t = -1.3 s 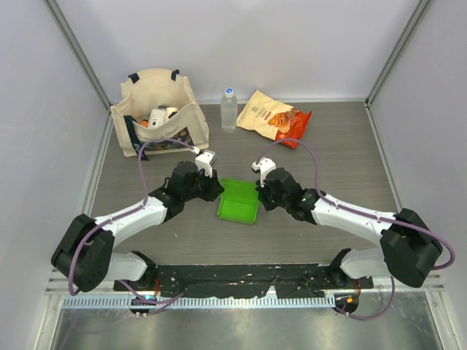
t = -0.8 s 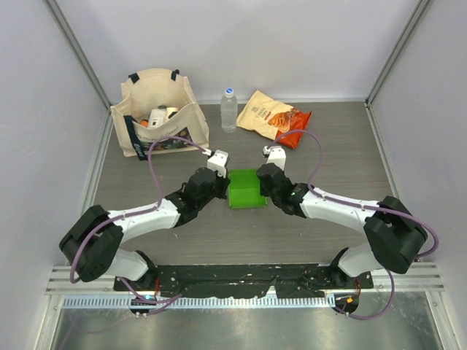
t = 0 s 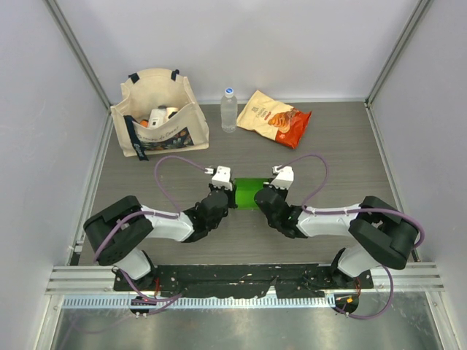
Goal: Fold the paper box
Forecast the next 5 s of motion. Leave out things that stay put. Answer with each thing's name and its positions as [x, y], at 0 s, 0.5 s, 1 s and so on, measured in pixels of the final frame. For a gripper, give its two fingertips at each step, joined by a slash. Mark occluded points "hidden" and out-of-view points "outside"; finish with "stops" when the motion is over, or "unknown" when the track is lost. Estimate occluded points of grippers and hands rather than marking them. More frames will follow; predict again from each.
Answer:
green paper box: [252, 193] [253, 196] [255, 199] [256, 203] [256, 201] [256, 201] [256, 201] [256, 200] [256, 199] [251, 194] [246, 188]
robot's left gripper: [234, 184]/[235, 185] [237, 188]/[238, 188] [240, 197]/[240, 197] [237, 205]/[238, 205] [232, 201]/[244, 204] [219, 186]/[235, 192] [232, 193]/[243, 203] [229, 189]/[242, 199] [238, 191]/[242, 194] [235, 186]/[236, 186] [232, 175]/[232, 175]
robot's right gripper: [269, 187]/[269, 187] [270, 189]/[271, 189] [272, 196]/[273, 196] [275, 210]/[287, 210] [270, 186]/[286, 186] [275, 172]/[288, 171] [276, 204]/[288, 202] [275, 193]/[284, 191] [273, 191]/[275, 190] [269, 188]/[269, 188] [264, 179]/[265, 179]

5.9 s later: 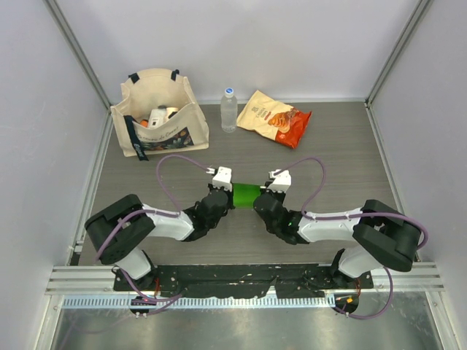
green paper box: [248, 195] [250, 196] [252, 199] [255, 202] [255, 202] [256, 203] [258, 204] [260, 208] stops
robot's left gripper: [233, 187]/[233, 187] [234, 190]/[235, 190] [235, 198]/[236, 198] [237, 200]/[237, 200] [237, 200]/[238, 200] [237, 200]/[238, 201] [232, 201]/[243, 206] [225, 193]/[237, 197] [256, 189]/[259, 190] [256, 199]/[258, 200] [255, 201]/[257, 201]
robot's right gripper: [265, 188]/[265, 188] [266, 190]/[266, 190] [266, 197]/[269, 197] [274, 212]/[287, 212] [260, 195]/[272, 192] [248, 203]/[257, 197] [249, 203]/[252, 202] [248, 213]/[254, 209] [253, 214]/[260, 211] [269, 215]/[273, 215] [276, 214]/[282, 214]

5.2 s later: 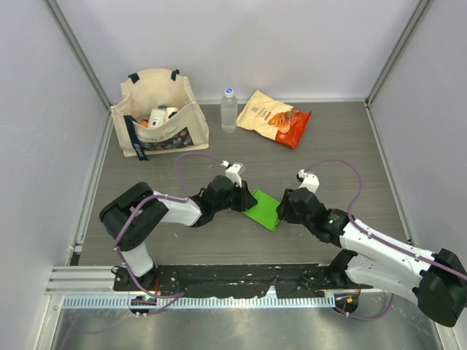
green paper box: [263, 209] [262, 209] [261, 209] [262, 209] [263, 209] [256, 206] [247, 204] [239, 202] hidden hidden hidden
robot's left gripper: [255, 201]/[257, 202] [255, 202]/[257, 202] [245, 192]/[257, 195] [234, 199]/[248, 199] [245, 200]/[256, 199] [254, 202]/[259, 202] [241, 195]/[245, 193] [225, 198]/[227, 194] [225, 206]/[227, 201] [223, 208]/[227, 200] [196, 196]/[205, 192]
robot's right gripper: [278, 209]/[288, 210] [277, 211]/[287, 213] [279, 209]/[282, 210] [282, 209]/[284, 210] [284, 209]/[286, 210] [285, 209]/[291, 211] [250, 205]/[265, 199] [233, 215]/[243, 203] [235, 208]/[240, 202] [236, 211]/[241, 206] [248, 213]/[253, 208]

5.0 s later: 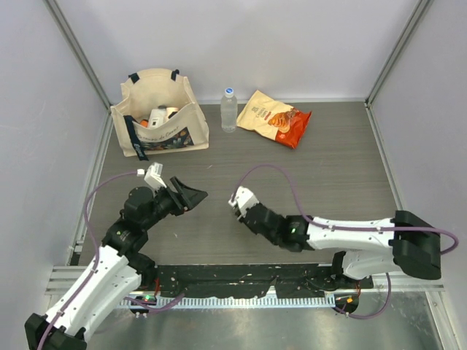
robot's left gripper: [196, 197]/[206, 193] [221, 202]/[229, 204] [227, 197]/[235, 202] [233, 200]/[238, 205] [238, 200]/[240, 202] [239, 201]/[240, 202] [238, 202]/[238, 202] [234, 202]/[234, 202] [234, 203]/[235, 203] [237, 207]/[237, 207] [237, 207]/[238, 207]
robot's right gripper: [246, 214]/[251, 209] [248, 222]/[253, 218] [248, 223]/[252, 219] [244, 225]/[249, 220] [244, 225]/[249, 221] [245, 225]/[249, 221] [245, 223]/[250, 219] [244, 219]/[249, 215] [242, 217]/[254, 208] [261, 215]/[272, 214] [272, 230]/[281, 228]

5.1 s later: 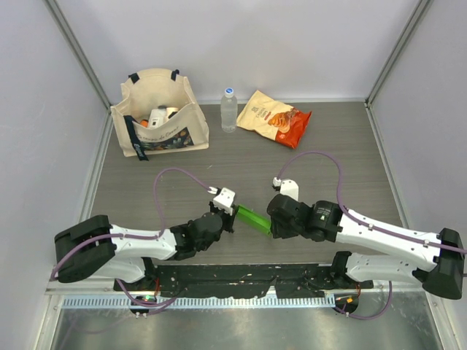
robot's left gripper: [238, 207]/[238, 207] [238, 207]/[238, 207] [237, 207]/[238, 207] [238, 208]/[238, 208] [237, 207]/[238, 208] [226, 205]/[237, 211] [215, 191]/[232, 191] [221, 201]/[236, 200] [224, 202]/[238, 200] [230, 202]/[235, 201] [230, 202]/[235, 201]
robot's right gripper: [272, 230]/[281, 228] [271, 226]/[275, 225] [272, 224]/[272, 224] [273, 224]/[274, 224] [272, 224]/[272, 224] [270, 220]/[270, 220] [268, 218]/[268, 218] [268, 218]/[268, 218] [267, 218]/[267, 218] [267, 218]/[267, 218] [262, 225]/[273, 222]

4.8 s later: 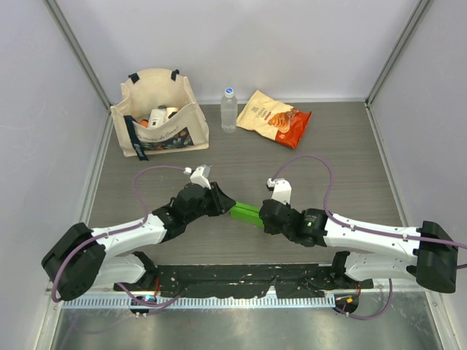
robot's left gripper: [230, 202]/[234, 202] [230, 202]/[235, 201] [230, 203]/[234, 202] [228, 206]/[234, 205] [230, 205]/[234, 205] [231, 205]/[234, 204] [230, 206]/[232, 205] [227, 211]/[229, 211] [216, 224]/[223, 223] [207, 221]/[220, 220] [217, 211]/[230, 208]
robot's right gripper: [264, 221]/[270, 220] [267, 208]/[281, 212] [261, 215]/[268, 223] [263, 216]/[266, 221] [264, 214]/[270, 219] [268, 213]/[275, 216] [267, 212]/[270, 213] [267, 217]/[267, 217] [271, 228]/[273, 228] [269, 224]/[275, 226] [261, 211]/[268, 214]

